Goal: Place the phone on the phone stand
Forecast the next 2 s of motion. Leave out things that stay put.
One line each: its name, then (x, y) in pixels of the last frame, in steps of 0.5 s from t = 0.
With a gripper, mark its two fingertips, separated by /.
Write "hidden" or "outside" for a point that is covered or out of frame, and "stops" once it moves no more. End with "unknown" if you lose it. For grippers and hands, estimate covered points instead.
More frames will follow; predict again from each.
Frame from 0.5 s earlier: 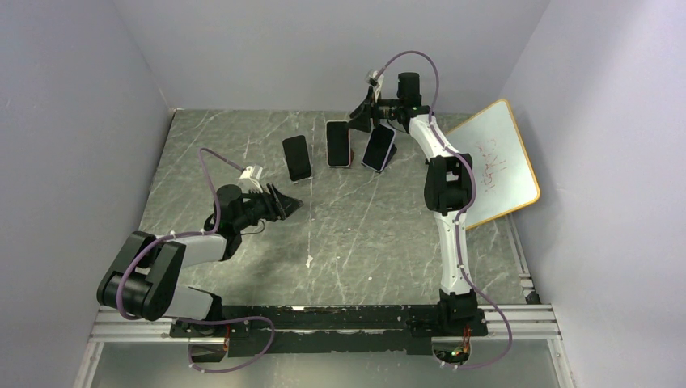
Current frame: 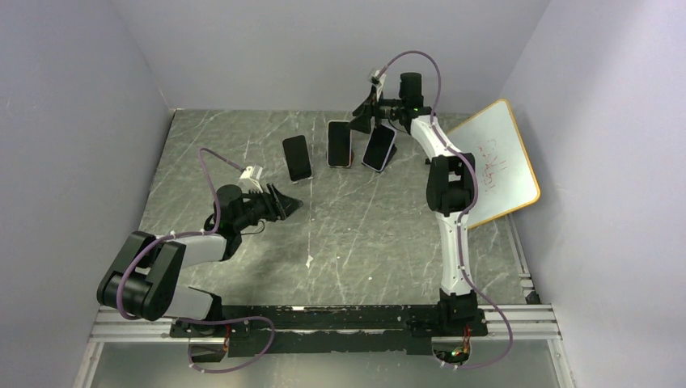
robot's left gripper: (291, 201)/(301, 202) (281, 189)/(293, 190) (266, 158)/(284, 161) (252, 155)/(276, 158) (246, 155)/(275, 159)
robot's right gripper: (347, 126)/(352, 114) (357, 96)/(371, 80) (360, 117)/(385, 110) (338, 159)/(365, 153) (337, 163)/(364, 157)

